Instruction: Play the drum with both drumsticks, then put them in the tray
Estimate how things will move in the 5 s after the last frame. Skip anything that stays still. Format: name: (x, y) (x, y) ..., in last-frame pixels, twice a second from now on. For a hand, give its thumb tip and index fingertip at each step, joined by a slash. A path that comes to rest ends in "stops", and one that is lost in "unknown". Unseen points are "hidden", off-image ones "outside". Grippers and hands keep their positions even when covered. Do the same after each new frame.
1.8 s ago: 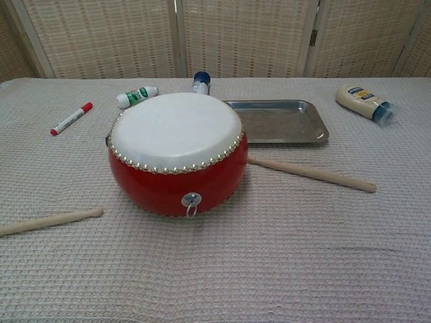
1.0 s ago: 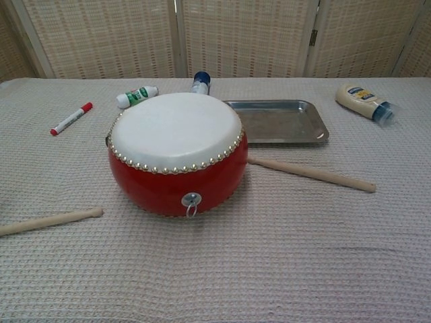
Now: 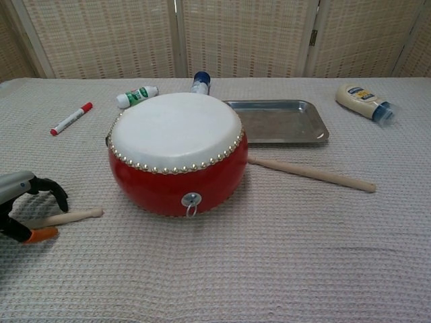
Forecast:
wooden drumstick: (36, 224) (35, 225) (28, 201) (3, 166) hidden hidden hidden hidden hidden hidden hidden
left robot hand: (57, 231)/(66, 210) (57, 229)/(59, 215) (46, 201)/(47, 190) (9, 149)/(1, 143) (0, 140)/(0, 135) (0, 151)/(0, 145) outside outside outside outside outside

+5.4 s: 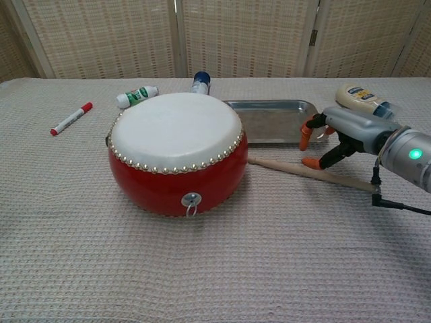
wooden drumstick: (312, 174) (312, 174) (312, 174) (312, 174) (312, 174) (311, 174) (311, 165) (331, 132) (351, 130) (362, 130) (368, 129)
right robot hand: (303, 161)/(302, 148) (286, 166)/(287, 156) (279, 168)/(281, 161) (278, 169)/(279, 160) (278, 170)/(278, 159) (277, 174)/(279, 164) (278, 167)/(279, 156) (317, 119)/(322, 110) (354, 105)/(351, 102) (370, 103)/(360, 99) (368, 113)/(357, 106)

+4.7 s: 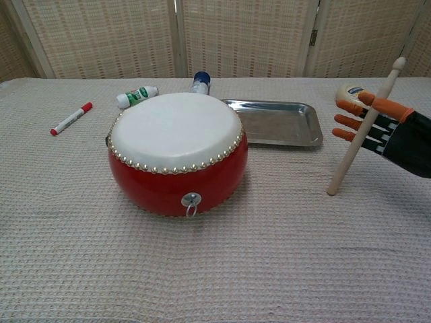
wooden drumstick: hidden hidden hidden hidden hidden hidden hidden (24, 104) (44, 89) (75, 94) (94, 110)
wooden drumstick: (365, 128) (370, 131) (378, 134) (370, 132) (354, 129) (337, 128) (324, 129) (297, 85) (259, 88) (232, 75) (236, 73)
left robot hand: outside outside outside outside outside outside outside (25, 116)/(8, 113) (45, 103)/(28, 100) (72, 108)/(57, 104) (86, 118)/(71, 115)
right robot hand: (372, 103)/(360, 96) (364, 119)/(355, 112) (346, 137)/(346, 129) (329, 150)/(336, 141) (310, 158)/(326, 153) (305, 153)/(320, 152) (305, 147)/(321, 146) (297, 100)/(310, 95) (269, 98)/(278, 91) (246, 84)/(254, 78) (251, 83)/(260, 76)

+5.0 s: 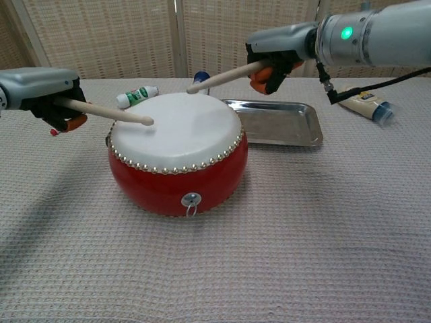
wooden drumstick: (94, 110) (96, 108) (88, 84) (99, 111) (93, 93) (100, 118) (104, 117) (88, 88) (60, 67) (46, 69) (36, 73)
wooden drumstick: (236, 73) (230, 69) (241, 98) (230, 71) (239, 91) (235, 58) (239, 55) (242, 86) (277, 61) (294, 83) (278, 100)
left robot hand: (86, 118)/(71, 115) (89, 117)/(74, 114) (82, 97)/(66, 94) (90, 119)/(75, 116) (84, 103)/(69, 101) (91, 127)/(77, 124) (93, 125)/(79, 122) (80, 99)/(65, 97) (58, 82)/(42, 79) (45, 84)/(28, 81) (35, 88)/(19, 85)
right robot hand: (251, 83)/(260, 76) (242, 80)/(251, 73) (255, 104)/(263, 97) (243, 82)/(252, 75) (253, 101)/(260, 95) (248, 71)/(257, 64) (252, 69)/(262, 61) (256, 96)/(264, 89) (286, 74)/(296, 68) (305, 94)/(312, 88) (285, 114)/(289, 105)

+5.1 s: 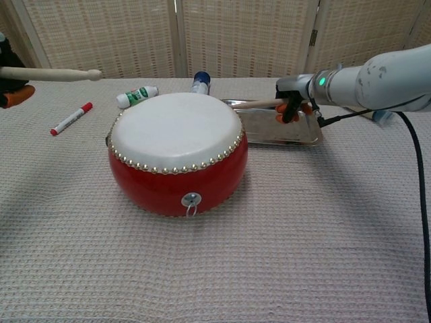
wooden drumstick: (34, 74) (36, 76) (41, 76) (55, 70) (94, 60) (122, 62) (141, 68) (151, 69) (155, 68) (159, 61) (160, 55)
wooden drumstick: (272, 104) (266, 111) (265, 121) stops
left robot hand: (33, 90)/(16, 86) (36, 91)/(19, 87) (42, 91)/(25, 87) (55, 85)/(38, 82) (86, 74)/(70, 71) (107, 72)/(93, 69) (123, 78)/(109, 74) (130, 79)/(116, 75) (133, 79)/(120, 74) (136, 75)/(123, 70) (136, 73)/(121, 67)
right robot hand: (277, 118)/(280, 109) (270, 124)/(268, 107) (266, 126)/(257, 93) (250, 89)/(233, 58) (230, 41)/(214, 20) (215, 62)/(197, 39) (186, 86)/(173, 60) (166, 91)/(160, 67) (154, 83)/(154, 64) (150, 74)/(153, 57) (152, 67)/(154, 51)

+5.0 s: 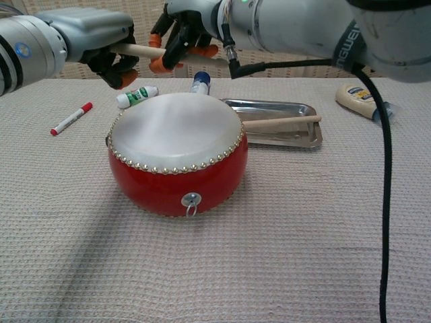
wooden drumstick: (160, 55) (160, 46) (166, 38) (178, 32) (214, 25) (258, 42) (272, 81) (269, 110) (264, 124) (265, 133) (265, 133)
left robot hand: (136, 73)/(121, 67) (133, 74)/(118, 69) (127, 74)/(118, 59) (114, 72)/(125, 25) (95, 69)/(113, 10) (69, 67)/(83, 8) (46, 73)/(59, 14) (35, 77)/(45, 18) (28, 81)/(40, 22) (22, 82)/(33, 23) (3, 86)/(11, 25)
right robot hand: (152, 67)/(154, 51) (153, 58)/(157, 44) (162, 51)/(166, 38) (181, 50)/(184, 39) (217, 46)/(219, 37) (258, 62)/(260, 53) (273, 96)/(274, 88) (271, 123)/(272, 116) (270, 132)/(268, 123) (284, 125)/(274, 109) (313, 100)/(297, 73)

